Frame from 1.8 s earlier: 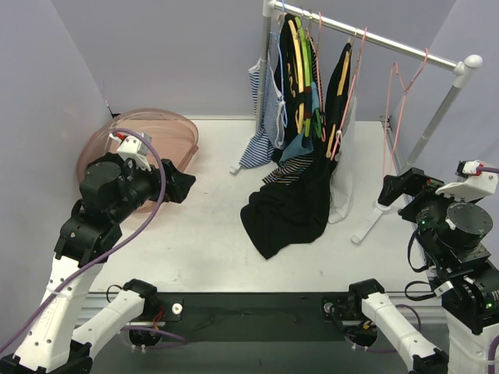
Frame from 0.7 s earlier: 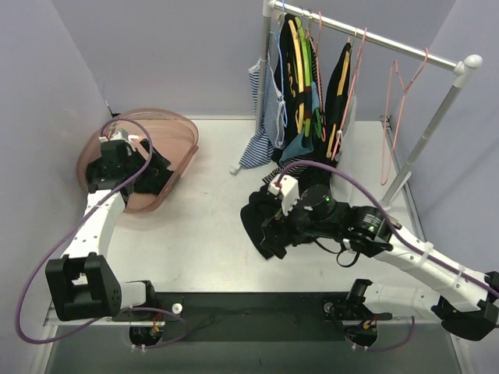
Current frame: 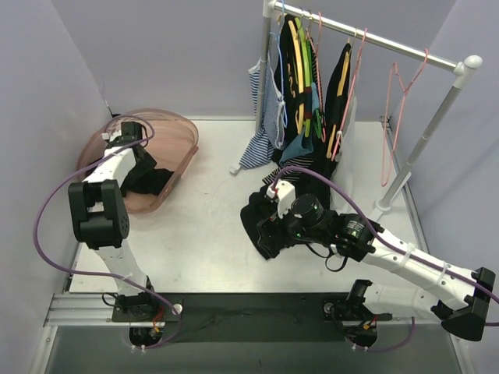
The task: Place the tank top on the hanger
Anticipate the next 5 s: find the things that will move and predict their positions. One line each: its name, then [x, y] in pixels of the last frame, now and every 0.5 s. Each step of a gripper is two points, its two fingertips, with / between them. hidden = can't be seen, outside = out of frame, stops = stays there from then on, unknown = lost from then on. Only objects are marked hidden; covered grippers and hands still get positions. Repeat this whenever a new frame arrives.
black tank top: [129, 175] [133, 171] [146, 121] [195, 135] [232, 198] [238, 224] [239, 226] [239, 226] [239, 226] [246, 227] [249, 238]
robot's left gripper: [136, 181]/[149, 170] [138, 176]/[138, 176] [122, 79]/[122, 79] [182, 75]/[182, 75] [237, 168]/[240, 168] [190, 205]/[216, 205] [183, 239]/[206, 236] [183, 248]/[205, 239] [182, 248]/[204, 238] [185, 247]/[207, 238] [197, 251]/[218, 244]
robot's right gripper: [261, 240]/[281, 221] [265, 238]/[287, 220] [272, 239]/[295, 221] [285, 234]/[310, 217] [290, 232]/[315, 216] [267, 252]/[286, 232] [225, 236]/[243, 225] [225, 222]/[236, 219] [236, 216]/[236, 216] [253, 225]/[253, 225] [289, 272]/[303, 260]

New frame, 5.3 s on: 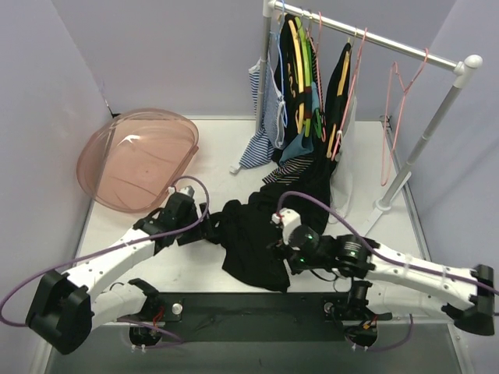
black tank top: [250, 245] [250, 245] [250, 245] [250, 245] [251, 245] [250, 241] [241, 214] [242, 217] [258, 242] [259, 245] [259, 246]
robot's left gripper: [197, 238]/[218, 232] [194, 228]/[209, 227] [194, 228]/[208, 226] [192, 232]/[207, 229] [196, 230]/[210, 226] [205, 226]/[205, 226] [177, 154]/[177, 154] [168, 130]/[168, 130] [259, 223]/[263, 224] [236, 213]/[255, 223] [206, 256]/[224, 261]
robot's right gripper: [274, 266]/[288, 255] [222, 264]/[232, 260] [217, 262]/[227, 260] [232, 269]/[237, 268] [237, 270]/[237, 270] [241, 251]/[241, 251] [259, 194]/[259, 194] [295, 176]/[295, 176] [321, 232]/[323, 232] [284, 237]/[297, 234] [251, 240]/[258, 241]

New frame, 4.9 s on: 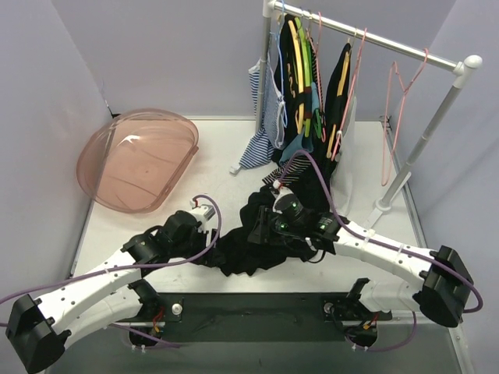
black tank top: [259, 246] [259, 246] [259, 246] [257, 246] [242, 236] [233, 207] [246, 245] [240, 250] stops
robot's left gripper: [208, 253]/[226, 258] [209, 257]/[227, 260] [216, 260]/[231, 263] [229, 261]/[229, 261] [199, 206]/[199, 206] [151, 139]/[151, 139] [213, 230]/[213, 230] [219, 259]/[228, 259] [207, 218]/[223, 224] [199, 218]/[216, 222] [197, 217]/[213, 221]
robot's right gripper: [252, 238]/[260, 238] [254, 236]/[262, 237] [255, 240]/[263, 241] [259, 238]/[259, 238] [245, 209]/[245, 209] [270, 167]/[271, 167] [294, 250]/[294, 250] [287, 257]/[297, 253] [315, 204]/[331, 197] [400, 153]/[427, 161] [385, 136]/[410, 146]

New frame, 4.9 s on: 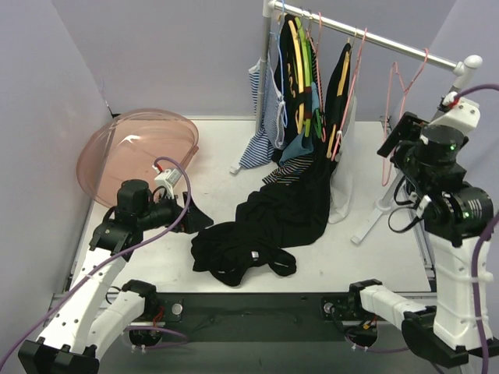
pink wire hanger: [398, 111] [398, 111] [397, 109] [405, 111] [410, 142] [367, 140] [276, 197] [255, 232] [257, 236] [263, 237] [279, 245]
robot's left gripper: [197, 217]/[213, 220] [197, 220]/[213, 223] [198, 220]/[213, 222] [195, 212]/[212, 216] [193, 192]/[212, 200] [199, 161]/[217, 177] [200, 180]/[214, 215] [225, 208]/[227, 239] [231, 228]/[230, 239] [244, 235]/[244, 247] [248, 233]/[251, 242]
robot's right gripper: [394, 138]/[419, 149] [381, 137]/[401, 145] [385, 140]/[385, 140] [395, 138]/[395, 138] [387, 189]/[387, 189] [367, 183]/[367, 183] [279, 226]/[279, 225] [283, 244]/[283, 244] [280, 246]/[280, 245] [265, 244]/[267, 232] [258, 238]/[259, 232]

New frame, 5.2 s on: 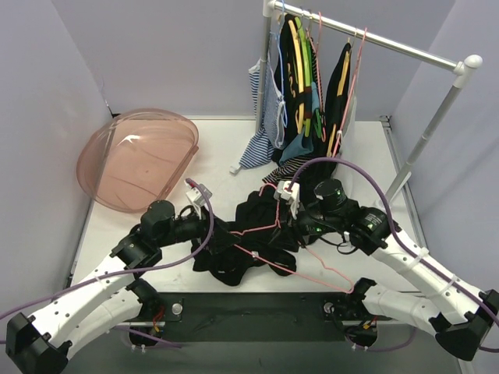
pink wire hanger: [288, 249] [297, 252] [292, 255] [278, 252] [255, 253] [252, 251] [253, 246] [247, 233] [229, 205] [229, 202] [233, 207]
robot's left gripper: [229, 225]/[240, 238] [212, 256]/[224, 257] [216, 258]/[216, 258] [217, 253]/[217, 253] [218, 240]/[219, 240] [203, 223]/[214, 249] [214, 219]/[217, 244] [218, 228]/[218, 228] [202, 217]/[202, 217] stops
robot's right gripper: [271, 242]/[273, 236] [283, 246]/[285, 240] [279, 253]/[281, 247] [265, 249]/[266, 243] [243, 247]/[244, 242] [241, 245]/[241, 239] [243, 239]/[242, 232] [246, 229]/[247, 217] [262, 221]/[272, 207] [275, 259]/[288, 258] [286, 262]/[286, 262]

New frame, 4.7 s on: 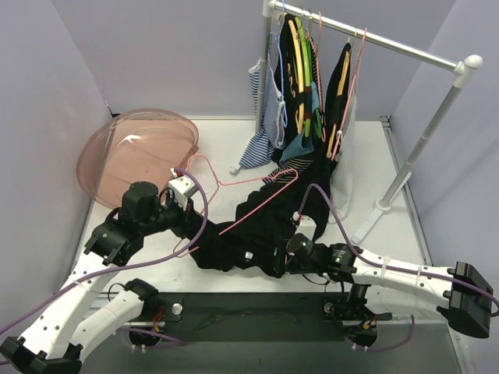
black tank top: [232, 247] [245, 244] [254, 242] [255, 241] [255, 241] [253, 241] [250, 244] [253, 245] [257, 247] [270, 243] [291, 240]
pink wire hanger: [229, 202] [235, 211] [239, 218] [238, 215] [238, 212] [239, 214] [240, 217] [246, 227] [253, 231] [287, 223] [328, 220]
robot's left gripper: [204, 218]/[204, 218] [204, 222]/[205, 222] [207, 224]/[207, 224] [207, 222]/[207, 222] [205, 218]/[205, 218] [208, 218]/[208, 219] [208, 219]/[209, 219] [215, 221]/[215, 221] [218, 222]/[218, 222] [212, 176]/[223, 212] [228, 221]/[237, 251]
robot's right gripper: [276, 263]/[287, 263] [302, 233]/[302, 233] [330, 201]/[330, 201] [328, 203]/[328, 203] [330, 206]/[330, 206] [318, 201]/[318, 201] [277, 207]/[300, 197] [301, 251]/[312, 219] [288, 248]/[288, 247] [307, 247]/[307, 246] [347, 254]/[347, 253]

